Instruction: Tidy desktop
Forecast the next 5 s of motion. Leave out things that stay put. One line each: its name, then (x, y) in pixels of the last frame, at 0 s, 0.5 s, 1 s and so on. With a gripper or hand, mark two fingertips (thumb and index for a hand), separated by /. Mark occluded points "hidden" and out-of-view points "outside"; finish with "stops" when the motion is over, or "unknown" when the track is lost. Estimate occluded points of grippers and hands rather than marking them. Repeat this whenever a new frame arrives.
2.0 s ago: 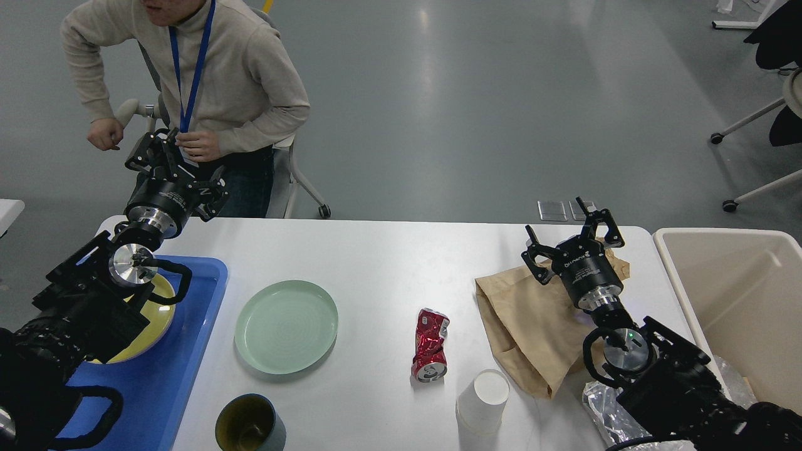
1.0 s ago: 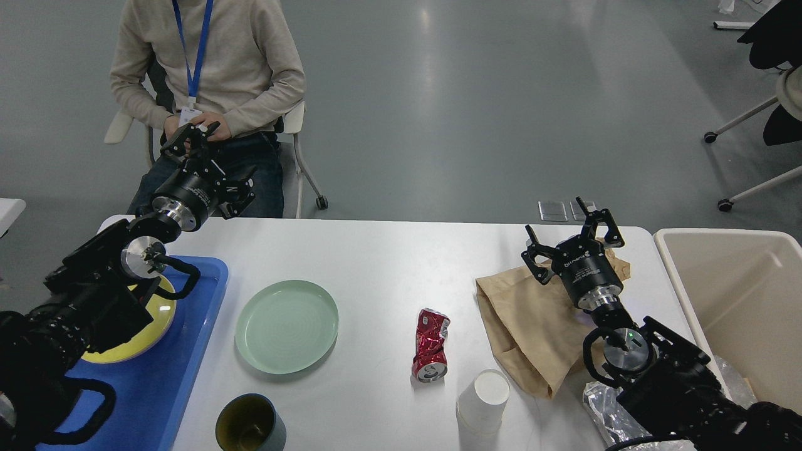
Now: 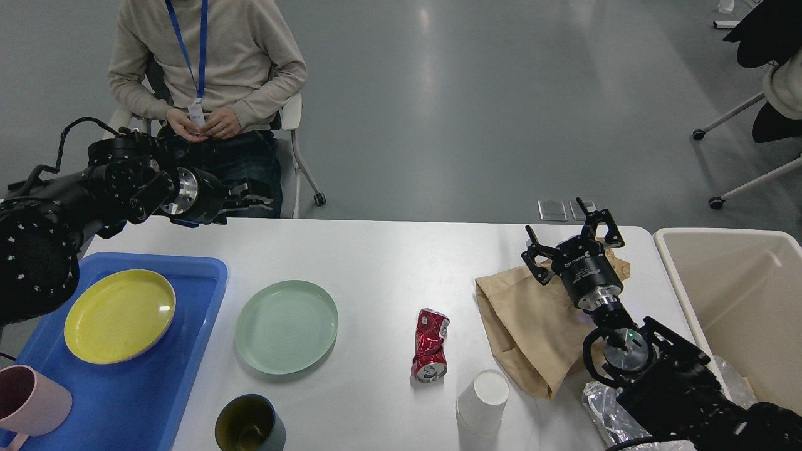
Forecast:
dark green mug: (249, 426) (249, 426) (249, 426) (249, 426) (249, 426) (249, 426) (249, 426) (246, 422) (245, 364) (174, 342) (125, 380)
hand on the left: (195, 121)/(203, 138) (192, 114)/(199, 125) (187, 97)/(198, 115) (183, 91)/(191, 109) (181, 89)/(185, 105) (175, 88)/(180, 103) (175, 89)/(182, 105) (178, 92)/(184, 108) (182, 102)/(189, 120) (186, 118)/(190, 135) (183, 134)/(185, 152)
hand on the right: (211, 116)/(202, 130) (204, 108)/(196, 119) (197, 95)/(188, 107) (190, 89)/(181, 101) (185, 76)/(176, 96) (179, 65)/(170, 90) (180, 74)/(172, 94) (183, 80)/(174, 97) (189, 90)/(180, 110) (195, 105)/(184, 124) (194, 121)/(183, 141)
robot's left gripper: (268, 203)/(225, 217) (253, 278)/(201, 280) (248, 348)/(192, 341) (242, 391)/(184, 381) (249, 411)/(192, 401) (249, 417)/(196, 407) (239, 421)/(213, 417) (213, 418)/(213, 418) (216, 361)/(216, 361) (130, 339)/(130, 339) (87, 395)/(87, 395)

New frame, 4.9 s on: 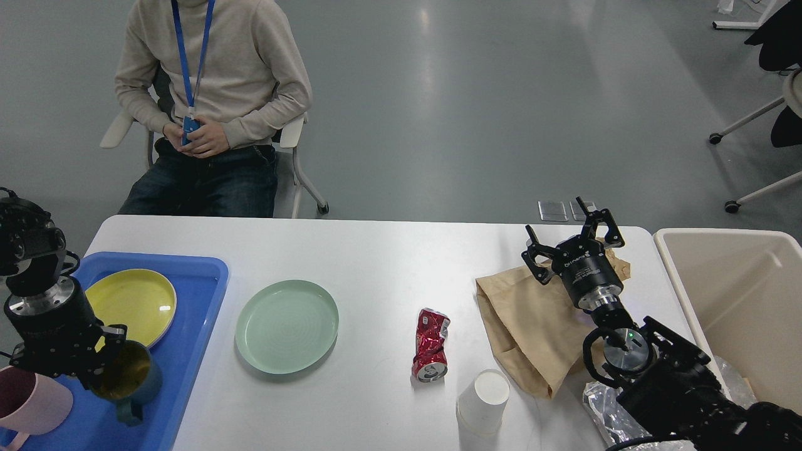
dark green mug: (125, 378) (123, 389) (118, 397) stops
pale green plate: (287, 327) (287, 327) (287, 327) (287, 327) (287, 327) (287, 327) (287, 327) (287, 327) (285, 329) (283, 332) (288, 360)
hand on the left: (184, 132)/(187, 150) (176, 143)/(178, 163) (172, 149)/(173, 169) (168, 159)/(170, 179) (165, 170)/(169, 189) (162, 175)/(167, 193) (165, 166)/(169, 185) (171, 153)/(174, 172) (172, 152)/(174, 170) (172, 152)/(174, 170) (163, 169)/(168, 189)
hand on the right: (195, 119)/(184, 139) (189, 131)/(179, 151) (185, 138)/(177, 158) (183, 147)/(171, 168) (182, 159)/(170, 179) (178, 163)/(162, 184) (179, 153)/(163, 175) (183, 140)/(170, 163) (183, 139)/(170, 162) (183, 139)/(170, 162) (177, 154)/(163, 179)
robot's left gripper: (88, 387)/(88, 387) (92, 400)/(82, 402) (109, 393)/(55, 404) (97, 318)/(30, 321) (194, 265)/(139, 257) (255, 298)/(209, 291) (259, 320)/(213, 315) (256, 337)/(211, 334) (259, 343)/(226, 342) (234, 357)/(232, 357) (229, 363)/(229, 363)

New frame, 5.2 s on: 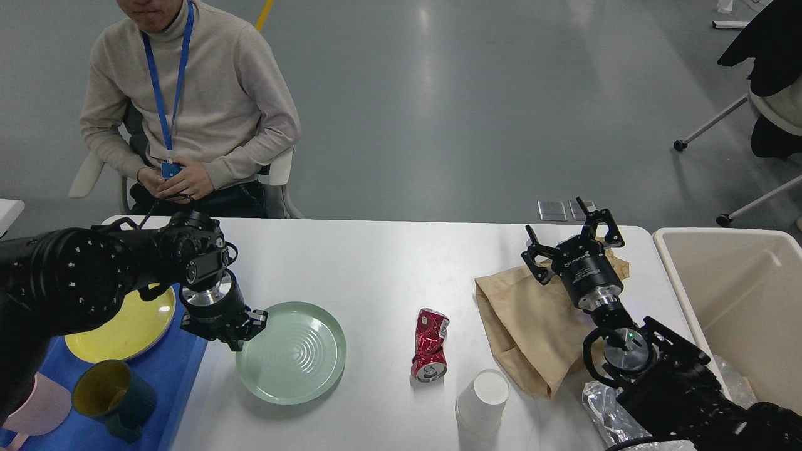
pale green plate: (291, 352) (273, 290) (171, 278) (130, 291) (111, 290) (121, 299) (123, 306) (121, 312) stops
hand on the left: (160, 175)/(167, 195) outside (160, 175)/(167, 195) (165, 166)/(168, 186) (170, 155)/(174, 175) (170, 152)/(173, 172) (162, 142)/(166, 162) (154, 132)/(158, 151) (134, 114)/(140, 133) (117, 96)/(122, 113) (100, 84)/(107, 100)
hand on the right: (174, 159)/(162, 185) (194, 174)/(180, 190) (177, 161)/(164, 186) (178, 151)/(167, 177) (183, 142)/(172, 166) (183, 140)/(171, 164) (176, 130)/(164, 152) (168, 120)/(155, 140) (146, 100)/(134, 121) (127, 81)/(116, 101) (108, 72)/(100, 88)
robot's left gripper: (234, 346)/(234, 346) (216, 281)/(216, 281) (105, 272)/(105, 272) (60, 295)/(60, 295) (41, 294)/(41, 294) (55, 306)/(50, 307) (73, 303)/(34, 313) (101, 217)/(51, 243) (136, 168)/(141, 214) (91, 142)/(138, 177) (101, 123)/(150, 158)

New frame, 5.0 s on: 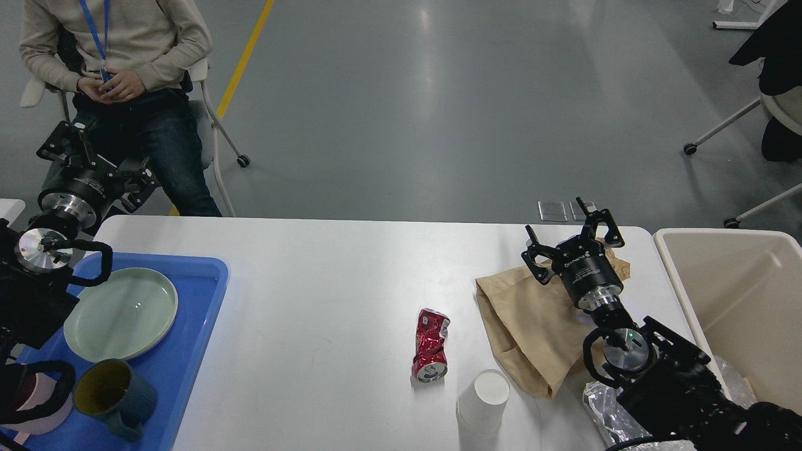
hand on the left: (100, 84)/(108, 100) (85, 75)/(94, 92) (69, 68)/(76, 84) (48, 64)/(56, 79) (21, 59)/(28, 72) (1, 59)/(6, 70) outside outside outside outside outside
hand on the right: (109, 73)/(100, 89) (94, 61)/(85, 79) (79, 56)/(69, 73) (58, 51)/(49, 68) (28, 48)/(19, 63) (9, 51)/(0, 66) (4, 67)/(0, 82) (2, 84)/(0, 95) outside outside outside
robot's left gripper: (101, 123)/(149, 159) (82, 117)/(138, 144) (121, 142)/(175, 166) (119, 162)/(175, 179) stops
robot's right gripper: (575, 196)/(529, 222) (575, 196)/(530, 222) (575, 196)/(530, 222) (575, 197)/(529, 222) (575, 196)/(530, 222) (575, 196)/(530, 222) (574, 182)/(528, 208) (621, 136)/(571, 165) (632, 138)/(582, 167) (667, 117)/(613, 148) (648, 105)/(598, 140)

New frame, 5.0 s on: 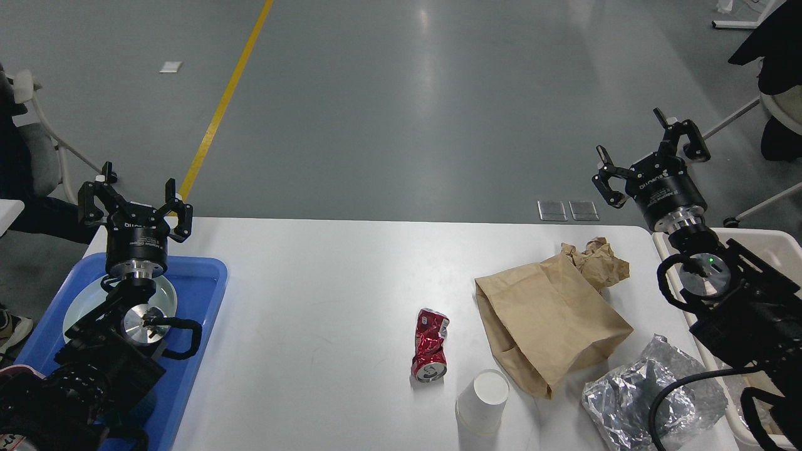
crushed red can: (430, 345) (430, 345) (430, 345) (430, 345) (430, 345) (430, 345) (432, 342) (448, 321) (464, 300) (586, 239) (697, 258)
robot's right gripper: (645, 104)/(595, 140) (559, 137)/(563, 179) (510, 179)/(547, 205) (455, 241)/(505, 247) (426, 317)/(474, 321) (417, 335)/(463, 339) (427, 338)/(443, 340) (441, 342)/(441, 342) (477, 269)/(477, 269) (599, 133)/(599, 133) (734, 218)/(766, 236)

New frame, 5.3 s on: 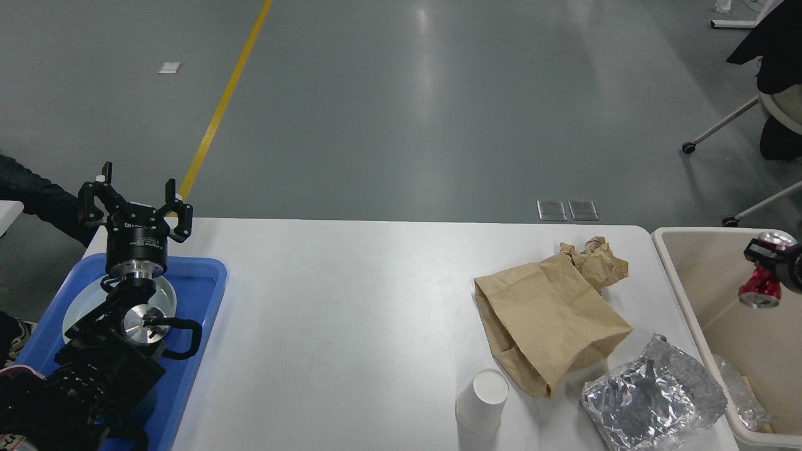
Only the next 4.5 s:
crumpled silver foil: (654, 397) (654, 397) (654, 397) (654, 397) (658, 400) (670, 406) (709, 333) (747, 256) (775, 245) (748, 368)
robot's right gripper: (749, 255)/outside (716, 273)/(773, 295) (702, 285)/(772, 303) (697, 376)/(768, 399) (684, 426)/(725, 446) (728, 435)/(728, 435) (760, 385)/(760, 385) outside outside outside

